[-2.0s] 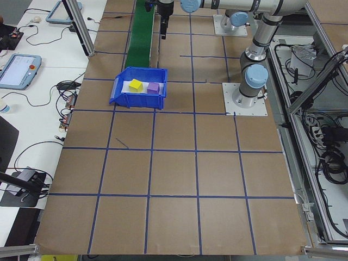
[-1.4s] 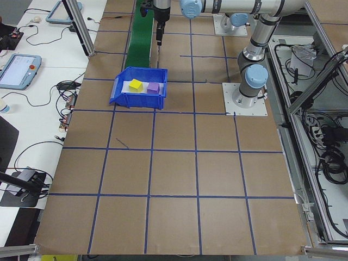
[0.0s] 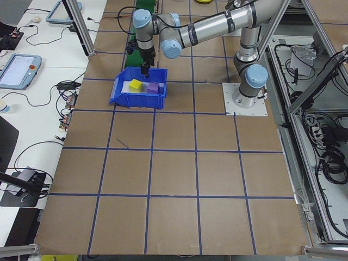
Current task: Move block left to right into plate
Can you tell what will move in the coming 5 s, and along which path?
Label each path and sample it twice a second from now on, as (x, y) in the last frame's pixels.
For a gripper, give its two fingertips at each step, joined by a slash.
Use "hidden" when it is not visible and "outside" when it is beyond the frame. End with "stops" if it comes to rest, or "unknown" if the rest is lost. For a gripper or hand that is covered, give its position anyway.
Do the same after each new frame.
purple block: (153, 88) (153, 88) (153, 88) (153, 86) (153, 75) (153, 64) (152, 55) (149, 51) (146, 47) (144, 46) (142, 47)
robot's left gripper: (147, 76)/(152, 66) (148, 83)/(153, 72) (147, 88)/(152, 77) (148, 90)/(152, 82) (149, 89)/(150, 86) (147, 75)/(149, 72) (148, 49)/(150, 46) (145, 38)/(147, 35) (145, 39)/(147, 36) (139, 46)/(143, 40) (136, 49)/(142, 41)

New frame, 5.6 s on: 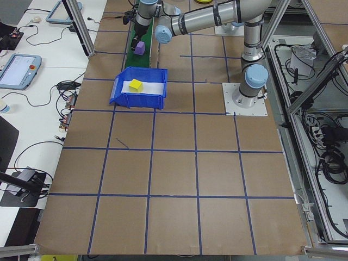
purple block: (139, 48) hidden hidden hidden (141, 34) (141, 32) (141, 29) (142, 26) (142, 23) hidden hidden
yellow block: (136, 86) (136, 86) (136, 86) (136, 86) (136, 86) (136, 86) (136, 86) (135, 86) (134, 86) (131, 65) (130, 51)
robot's left gripper: (133, 50)/(139, 41) (126, 68)/(133, 59) (126, 79)/(133, 70) (126, 88)/(134, 78) (129, 90)/(136, 81) (127, 88)/(135, 79) (131, 88)/(138, 78) (134, 88)/(139, 81) (132, 87)/(136, 83) (124, 63)/(129, 59) (129, 50)/(133, 46)
robot's right gripper: outside outside outside outside outside outside outside outside outside (147, 1)/outside (141, 7)/(146, 5)

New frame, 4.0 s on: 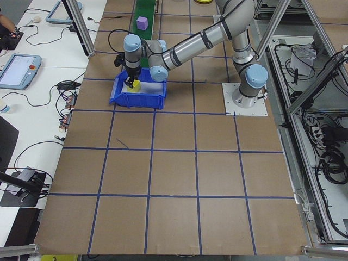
yellow block: (134, 86) (131, 65) (130, 51) (132, 54) (134, 58) (135, 53) (135, 49) (136, 46) (136, 43) (137, 40) (137, 38)
robot's left gripper: (132, 87)/(136, 83) (124, 63)/(129, 59) (129, 50)/(133, 46) (130, 58)/(138, 49) (132, 57)/(140, 48) (146, 52)/(153, 42) (158, 52)/(163, 42) stops
robot's right gripper: outside (147, 1)/outside (141, 7)/(146, 5) (141, 10)/(146, 9) (142, 15)/(144, 14) (144, 11)/(145, 10) outside outside outside outside outside

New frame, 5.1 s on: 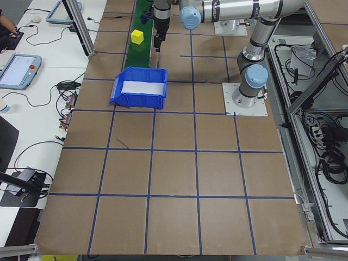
yellow block: (137, 37) (137, 34) (138, 30) (139, 27) (139, 24) (140, 21) (140, 18) (141, 16) (141, 13) (142, 10) (142, 7)
robot's right gripper: outside (158, 0)/outside (148, 6)/(151, 2) (146, 9)/(150, 7) (145, 11)/(150, 8) (141, 10)/(146, 8) (139, 11)/(145, 9) (138, 12)/(144, 10) (139, 13)/(144, 10) (140, 12)/(142, 9) (144, 6)/(145, 3)

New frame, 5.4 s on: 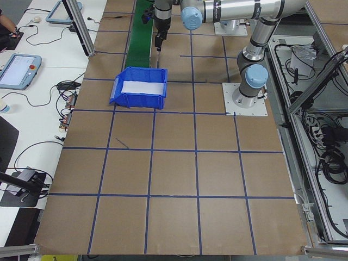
robot's left gripper: (159, 51)/(164, 40) (159, 51)/(164, 40) (159, 51)/(164, 40) (159, 51)/(164, 40) (159, 51)/(164, 40) (159, 51)/(164, 40) (159, 52)/(164, 41) (159, 51)/(164, 40) (161, 48)/(165, 37) (161, 46)/(164, 36) (163, 40)/(166, 30)

